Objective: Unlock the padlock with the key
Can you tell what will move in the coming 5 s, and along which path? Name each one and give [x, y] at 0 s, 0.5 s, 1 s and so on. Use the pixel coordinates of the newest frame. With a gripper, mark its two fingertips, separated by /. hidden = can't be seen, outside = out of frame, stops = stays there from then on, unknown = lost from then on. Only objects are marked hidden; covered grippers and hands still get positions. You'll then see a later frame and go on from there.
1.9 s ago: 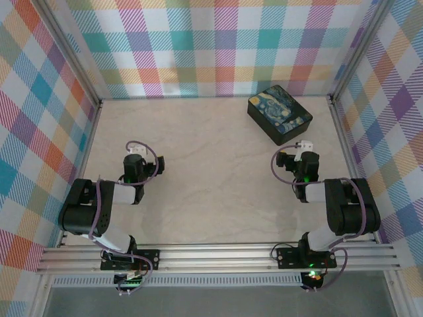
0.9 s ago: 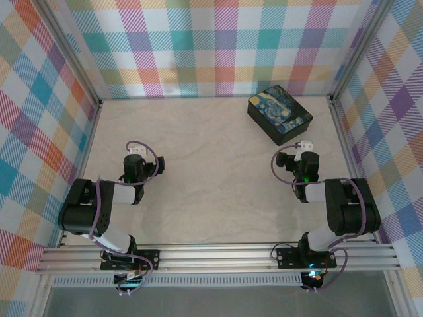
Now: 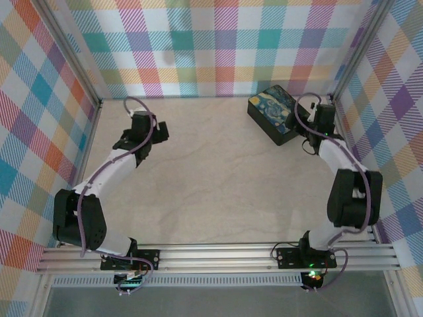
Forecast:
Starry Night patterned box: [280, 114] [280, 114] [254, 117] [237, 125] [219, 132] [201, 136] [195, 138] stops
robot's left gripper: [136, 133]/[160, 127] [149, 149]/[173, 146] [147, 149]/[172, 145] [138, 151]/[163, 145] [146, 161]/[168, 153] [136, 169]/[159, 159] [113, 183]/[130, 166] [99, 183]/[108, 170] [93, 188]/[100, 177] [95, 189]/[102, 180] [95, 185]/[100, 178]
robot's right gripper: [291, 119]/[308, 127] [283, 124]/[296, 133] [254, 132]/[266, 138] [233, 145]/[248, 150] [238, 134]/[250, 138] [201, 155]/[214, 156] [198, 163]/[212, 163] [214, 166]/[226, 166] [216, 168]/[224, 168] [214, 169]/[222, 169] [213, 168]/[220, 168]

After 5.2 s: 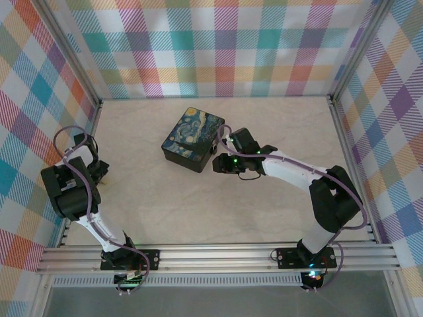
Starry Night patterned box: [193, 139] [193, 139] [193, 139] [193, 139] [193, 139] [193, 139] [192, 137] [189, 132] [184, 127] [181, 125] [181, 125]
small metal padlock: [214, 149] [214, 149] [214, 149] [214, 149] [214, 149] [214, 149] [214, 149] hidden hidden [195, 141] [195, 141]
small keys on a ring: [102, 182] hidden hidden hidden hidden hidden [246, 200] stops
robot's left gripper: [95, 184]/[100, 178] [98, 182]/[100, 180] [107, 166]/[107, 166] [171, 155]/[172, 154] [229, 191]/[229, 191] [239, 194]/[248, 196] [217, 166]/[231, 167] [201, 154]/[215, 153] [181, 154]/[194, 153] [181, 175]/[196, 174] [179, 175]/[194, 173]
robot's right gripper: [213, 168]/[220, 168] [214, 168]/[220, 168] [217, 167]/[224, 168] [246, 158]/[253, 160] [262, 158]/[270, 162] [272, 159]/[280, 163] [262, 166]/[269, 170] [251, 171]/[259, 174] [242, 179]/[249, 181] [239, 194]/[246, 195] [240, 197]/[247, 199]

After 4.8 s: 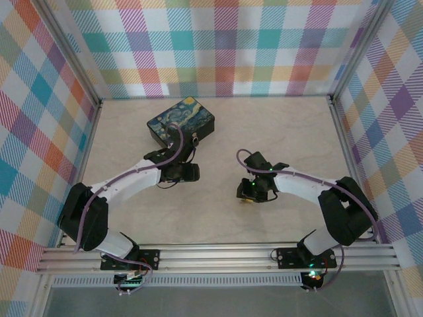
robot's left gripper: [179, 175]/[194, 174] [179, 174]/[194, 173] [178, 173]/[193, 172] [179, 174]/[194, 173] [179, 174]/[194, 173] [179, 174]/[194, 173] [178, 174]/[194, 173] [179, 173]/[194, 172] [178, 174]/[193, 174] [175, 175]/[191, 174] [171, 176]/[187, 175]
robot's right gripper: [239, 197]/[246, 198] [238, 197]/[245, 199] [242, 196]/[247, 196] [238, 192]/[244, 192] [243, 193]/[251, 193] [242, 193]/[250, 194] [242, 194]/[248, 194] [237, 192]/[243, 192] [225, 183]/[232, 183] [236, 192]/[244, 192] [237, 193]/[245, 192]

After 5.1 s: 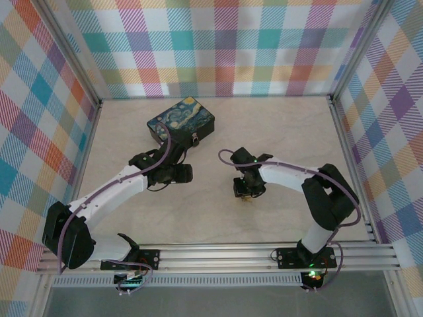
small keys on a ring: [246, 198] hidden [243, 198] [243, 199] [242, 199] [241, 200] [238, 201] [229, 193] [219, 188] [210, 182] [207, 178]
robot's left gripper: [171, 175]/[187, 174] [172, 172]/[188, 171] [170, 173]/[187, 173] [168, 176]/[184, 176] [166, 177]/[183, 176] [166, 178]/[183, 177] [172, 179]/[188, 178] [197, 181]/[208, 177] [206, 178]/[213, 171] [201, 171]/[205, 165] [201, 168]/[204, 162]
robot's right gripper: [239, 194]/[247, 193] [241, 197]/[248, 196] [236, 192]/[243, 191] [237, 196]/[244, 194] [239, 196]/[244, 195] [239, 195]/[240, 195] [237, 192]/[237, 192] [229, 185]/[229, 185] [218, 182]/[218, 182] [210, 177]/[210, 177] [208, 172]/[208, 172]

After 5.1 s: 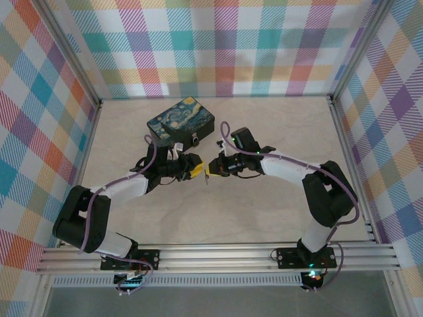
small keys on a ring: [206, 178] [204, 174] [201, 172] [197, 170] [193, 170] [192, 170] [192, 170] [191, 171] [192, 172] [195, 176] [198, 179]
robot's left gripper: [201, 168]/[204, 162] [202, 167]/[204, 162] [202, 164]/[202, 163] [198, 163]/[198, 162] [192, 163]/[192, 163] [192, 163]/[192, 163] [191, 163]/[191, 162] [191, 164]/[191, 164] [190, 164]/[191, 163] [186, 170]/[191, 164] [184, 171]/[192, 164]
robot's right gripper: [207, 172]/[208, 172] [205, 168]/[205, 168] [203, 166]/[203, 166] [203, 164]/[203, 164] [200, 169]/[203, 172] [193, 169]/[195, 172] [193, 170]/[195, 173] [193, 169]/[194, 172] [193, 170]/[194, 170] [199, 172]/[200, 172] [207, 174]/[207, 174]

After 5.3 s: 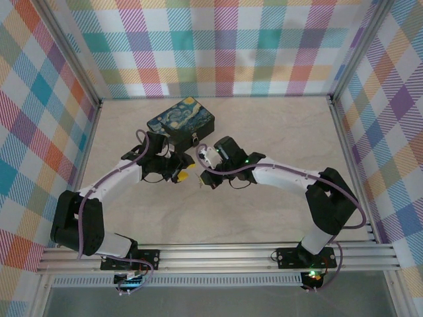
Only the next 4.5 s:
small keys on a ring: [200, 181] [197, 177] [194, 175] hidden [194, 172] [202, 167] [208, 169] [213, 172] stops
robot's left gripper: [188, 174]/[194, 165] [189, 175]/[194, 167] [190, 173]/[194, 168] [191, 171]/[192, 170] [192, 170]/[192, 170] [199, 160]/[199, 159] [208, 165]/[208, 165] [210, 167]/[210, 167] [212, 165]/[212, 165] [212, 163]/[212, 163]
robot's right gripper: [202, 178]/[203, 178] [200, 176]/[200, 176] [196, 177]/[197, 177] [196, 175]/[196, 175] [195, 180]/[201, 173] [207, 171]/[214, 167] [213, 168]/[218, 166] [215, 169]/[218, 168] [214, 169]/[216, 168] [213, 168]/[214, 168]

